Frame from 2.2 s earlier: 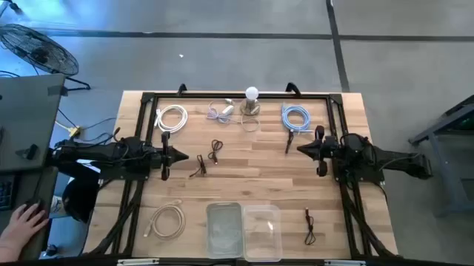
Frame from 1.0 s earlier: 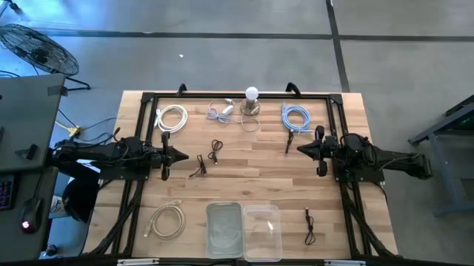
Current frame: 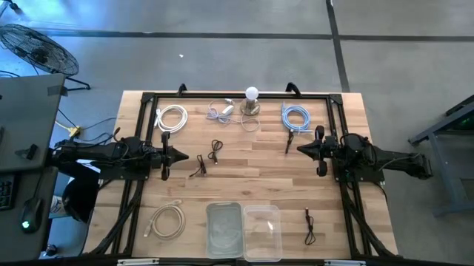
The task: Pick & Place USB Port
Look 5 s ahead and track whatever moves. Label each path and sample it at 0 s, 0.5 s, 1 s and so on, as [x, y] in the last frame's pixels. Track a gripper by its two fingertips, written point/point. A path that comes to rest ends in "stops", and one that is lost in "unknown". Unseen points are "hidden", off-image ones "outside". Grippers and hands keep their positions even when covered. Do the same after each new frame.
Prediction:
robot's left gripper: [189, 159]/[189, 159] [189, 159]/[189, 159] [189, 159]/[189, 159] [189, 159]/[189, 159] [188, 151]/[188, 151] [187, 142]/[187, 142] [187, 139]/[187, 139] [187, 141]/[187, 141] [188, 143]/[188, 144] [187, 140]/[189, 148] [187, 138]/[189, 147]
robot's right gripper: [297, 149]/[297, 149] [302, 136]/[302, 136] [305, 128]/[305, 128] [308, 128]/[308, 128] [313, 105]/[313, 105] [303, 98]/[305, 97] [300, 93]/[301, 92] [289, 104]/[295, 97] [285, 107]/[292, 99] [286, 106]/[293, 98] [284, 119]/[291, 112]

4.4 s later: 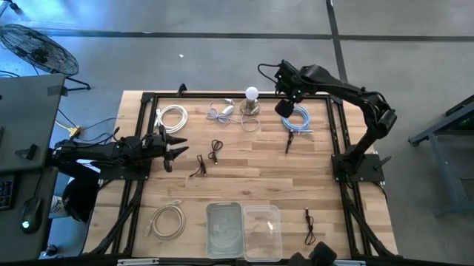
coiled blue cable: [295, 118] [295, 118] [295, 118] [295, 118] [295, 118] [296, 118] [297, 112] [297, 107] [290, 116] [271, 169] [257, 192]
robot's left gripper: [187, 140]/[189, 147] [187, 138]/[189, 147] [187, 138]/[189, 147] [187, 138]/[189, 147] [187, 139]/[189, 148] [187, 139]/[189, 148] [187, 139]/[189, 148] [187, 139]/[189, 148] [187, 139]/[189, 148] [188, 141]/[189, 150] [189, 153]/[187, 162]
robot's right gripper: [285, 106]/[292, 98] [284, 117]/[291, 109] [285, 122]/[292, 115] [283, 124]/[290, 118] [282, 124]/[288, 118] [283, 126]/[290, 120] [286, 122]/[287, 121] [288, 112]/[289, 111] [292, 130]/[292, 129] [281, 190]/[280, 189] [260, 203]/[260, 201]

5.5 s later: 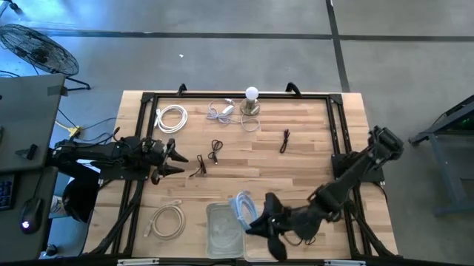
coiled blue cable: [244, 211] [254, 216] [258, 219] [253, 219] [258, 222] [259, 224] [256, 226] stops
robot's right gripper: [246, 230]/[246, 228] [251, 232]/[252, 231] [256, 234]/[256, 232] [251, 235]/[251, 234] [254, 236]/[254, 235] [256, 234]/[258, 231] [253, 238]/[258, 231] [253, 219]/[253, 211] [276, 206]/[275, 201] [300, 203]/[303, 198] [304, 210]/[309, 202]

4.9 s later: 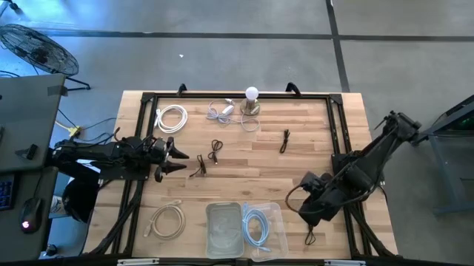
black USB cable: [310, 228] [310, 228] [310, 228] [310, 228] [310, 228] [312, 228] [300, 219] [278, 204] [255, 191] [242, 181] [237, 176]
robot's left gripper: [189, 159]/[187, 167] [189, 158]/[187, 167] [189, 158]/[187, 167] [189, 160]/[186, 168] [189, 160]/[186, 169] [189, 160]/[186, 169] [186, 150]/[184, 159] [182, 147]/[178, 156] [202, 164]/[194, 175] [222, 172]/[214, 183] [230, 164]/[224, 175]
robot's right gripper: [303, 208]/[308, 201] [309, 218]/[316, 211] [311, 216]/[318, 210] [305, 222]/[313, 217] [307, 222]/[314, 217] [309, 220]/[310, 219] [293, 213]/[294, 212] [265, 188]/[266, 186] [238, 179]/[238, 177] [232, 175]/[232, 172] [230, 173]/[230, 171]

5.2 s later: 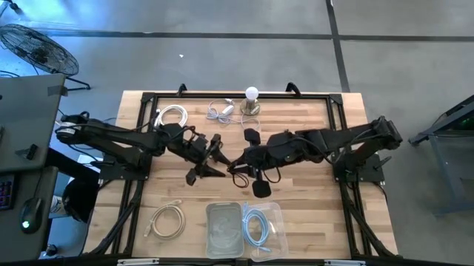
black USB cable: [236, 174] [234, 171] [231, 170] [230, 172] [219, 193] [208, 214] [214, 220] [220, 226] [221, 229] [219, 231] [217, 232]
robot's left gripper: [233, 165]/[227, 176] [234, 166]/[228, 177] [233, 167]/[229, 174] [231, 172]/[230, 173] [224, 186]/[223, 188] [210, 212]/[209, 214] [222, 224]/[222, 225] [224, 227]/[224, 228] [223, 228]/[223, 231] [223, 226]/[223, 230] [217, 231]/[217, 234]
robot's right gripper: [229, 169]/[229, 167] [226, 166]/[226, 164] [223, 165]/[223, 163] [223, 166]/[222, 160] [233, 156]/[232, 143] [246, 151]/[246, 138] [250, 156]/[249, 142] [252, 161]/[250, 148] [253, 163]/[250, 149] [253, 163]/[250, 150] [254, 167]/[251, 154]

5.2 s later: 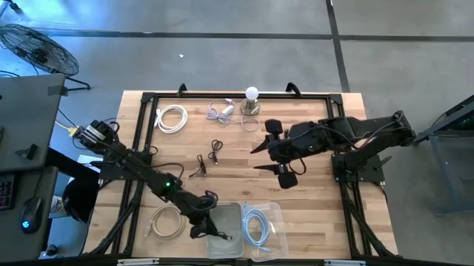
robot's left gripper: [216, 232]/[216, 235] [221, 222]/[220, 225] [225, 219]/[224, 223] [241, 185]/[239, 190] [231, 136]/[231, 141] [223, 122]/[222, 126] [216, 119]/[215, 124] stops
robot's right gripper: [255, 167]/[252, 154] [255, 167]/[252, 154] [264, 159]/[262, 146] [292, 124]/[296, 113] [302, 113]/[310, 107] [291, 114]/[299, 109] [291, 120]/[299, 115] [286, 138]/[293, 135] [285, 139]/[293, 136] [280, 137]/[287, 135] [282, 142]/[292, 140]

